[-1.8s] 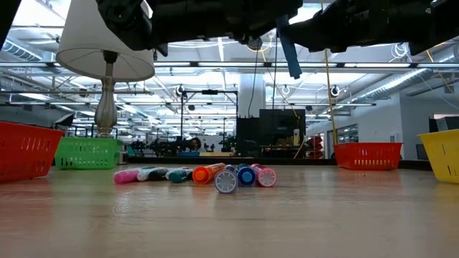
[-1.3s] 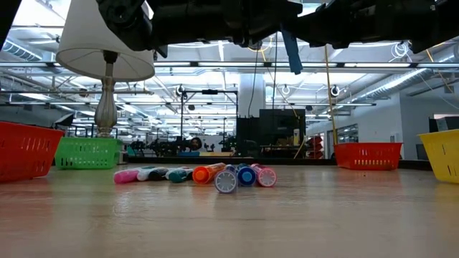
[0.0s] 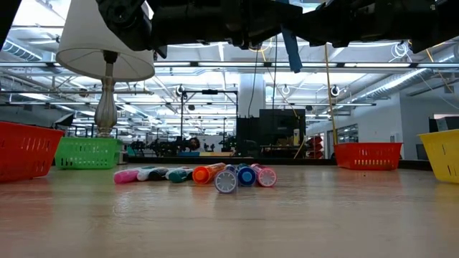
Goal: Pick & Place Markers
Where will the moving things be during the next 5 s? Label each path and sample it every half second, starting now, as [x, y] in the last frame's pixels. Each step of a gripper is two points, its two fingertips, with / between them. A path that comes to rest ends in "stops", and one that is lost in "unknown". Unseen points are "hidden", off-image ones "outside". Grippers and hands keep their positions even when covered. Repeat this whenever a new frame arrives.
blue marker: [288, 30] [289, 26] stops
robot's left gripper: [295, 18]/[298, 11] [295, 18]/[298, 11] [295, 18]/[298, 11] [295, 4]/outside outside stops
robot's right gripper: [283, 24]/[281, 26] [283, 24]/[281, 25] [285, 12]/[283, 14] [286, 8]/[284, 10] [286, 10]/[284, 12] [286, 12]/[284, 13] [286, 12]/[284, 13] [286, 12]/[284, 13] [286, 12]/[284, 13] [286, 10]/[284, 12] [284, 17]/[282, 19]

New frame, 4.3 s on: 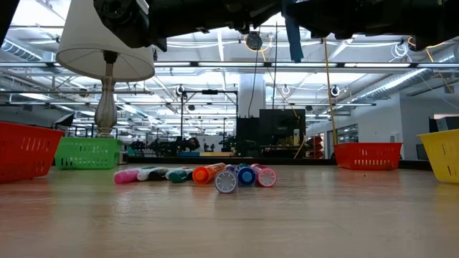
blue marker: [290, 21] [290, 22] [290, 24] [290, 27] [192, 28] [75, 38] hidden hidden hidden hidden hidden
robot's left gripper: outside outside outside outside outside [103, 39]/[105, 33] outside/[4, 107] outside/[7, 112] [137, 23]/[142, 7] outside [206, 8]/outside
robot's right gripper: [286, 11]/[284, 12] [286, 12]/[284, 13] [284, 16]/[283, 18] [284, 16]/[283, 18] [291, 37]/[289, 45] [311, 36]/[311, 47] [311, 35]/[310, 46] [311, 35]/[310, 46] [289, 54]/[285, 61] [291, 138]/[266, 126] [290, 175]/[260, 158]

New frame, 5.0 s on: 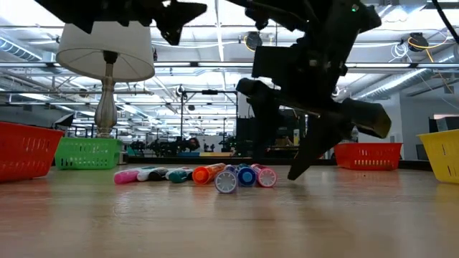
pinkish red marker: [263, 175] [269, 175] [276, 175] [284, 151] [294, 110] [304, 70] [307, 48] [308, 32] [311, 26] [312, 22] [307, 21]
purple marker: [227, 178] [224, 178] [222, 178] [217, 178] [210, 178] [204, 177] stops
orange marker: [209, 173] [207, 173] [205, 173] [203, 173] stops
robot's left gripper: [206, 8]/outside [192, 1]/outside [192, 14]/outside [193, 14]/outside [193, 15]/outside [194, 15]/outside [209, 23]/[203, 9] [210, 18]/[204, 4] [210, 18]/[204, 4] [210, 22]/[206, 9] [228, 17]/[225, 5]
robot's right gripper: [290, 175]/[260, 158] [286, 181]/[258, 174] [333, 199]/[308, 195] [327, 224]/[321, 223] [326, 150]/[322, 150] [301, 66]/[300, 68] [308, 48]/[306, 50] [306, 39]/[304, 41] [310, 30]/[307, 32] [310, 29]/[307, 31] [306, 12]/[304, 15]

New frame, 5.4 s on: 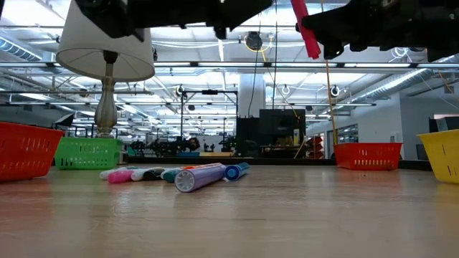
pinkish red marker: [303, 20] [304, 20] [304, 19] [272, 12] [155, 6] [34, 39] [2, 80] hidden hidden hidden hidden
robot's left gripper: outside [302, 2]/outside outside [306, 1]/outside outside [32, 65]/[39, 61] outside outside/[11, 117] [167, 37]/[171, 18] outside [215, 7]/outside
robot's right gripper: [300, 24]/[298, 27] [300, 24]/[298, 26] [300, 23]/[298, 26] [300, 27]/[296, 32] [303, 25]/[297, 38] [313, 44]/[311, 56] [312, 41]/[310, 53] [306, 36]/[303, 49] [263, 82]/[261, 82] [252, 151]/[241, 141] [263, 183]/[249, 176]

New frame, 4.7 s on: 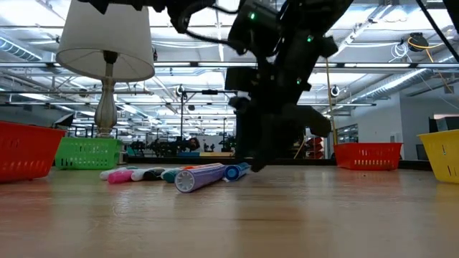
blue marker: [237, 171] [249, 171] [268, 171] [284, 103] [299, 36] [304, 10] [302, 13] [305, 8] [307, 4] stops
purple marker: [202, 177] [202, 177] [198, 177] [207, 177] [216, 177] [210, 177] [202, 177] stops
orange marker: [199, 173] [198, 173] [187, 173] stops
white marker with green cap: [177, 175] [175, 175] [161, 174] [164, 174] stops
white marker with black cap: [155, 174] [154, 174] [144, 173] stops
white marker with pink cap: [127, 176] [127, 176] [113, 175] stops
robot's left gripper: outside [213, 10]/outside outside outside [249, 2]/outside outside outside outside outside outside outside
robot's right gripper: [254, 167]/[241, 158] [287, 190]/[274, 185] [328, 210]/[324, 209] [302, 109]/[300, 109] [297, 28]/[295, 29] [301, 8]/[298, 10] [294, 14]/[292, 16] [300, 0]/[297, 3] outside outside [300, 1]/[298, 3]

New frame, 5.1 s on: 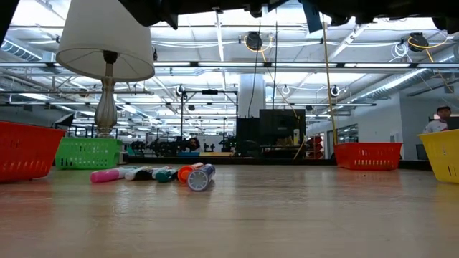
blue marker: [309, 2] hidden [143, 24] [42, 69] hidden hidden hidden hidden hidden hidden hidden
orange marker: [191, 173] [191, 173] [191, 173] [191, 173] [191, 173] [191, 173] [191, 173] [190, 173] [186, 173] [183, 173] [181, 173]
white marker with green cap: [167, 175] [167, 175] [167, 175] [167, 175] [167, 175] [167, 175] [167, 175] [166, 175] [158, 175] [150, 174] [145, 174]
white marker with black cap: [146, 173] [146, 173] [146, 173] [146, 173] [146, 173] [146, 173] [146, 173] [144, 173] [136, 173] [128, 173] [123, 173]
white marker with pink cap: [113, 175] [113, 175] [113, 175] [113, 175] [113, 175] [113, 175] [113, 175] [111, 175] [100, 175] [90, 174] [84, 174]
robot's left gripper: outside outside [189, 17]/[191, 14] [35, 101]/[41, 99] outside [10, 112]/[16, 103] outside [192, 2]/outside outside stops
robot's right gripper: [300, 1]/[298, 2] [300, 6]/[297, 9] [313, 45]/[314, 51] [319, 37]/[319, 45] [318, 37]/[319, 46] [315, 41]/[315, 50] [264, 99]/[257, 100] [242, 160]/[224, 149] [227, 160]/[207, 152] [242, 193]/[223, 186] [272, 215]/[259, 210]

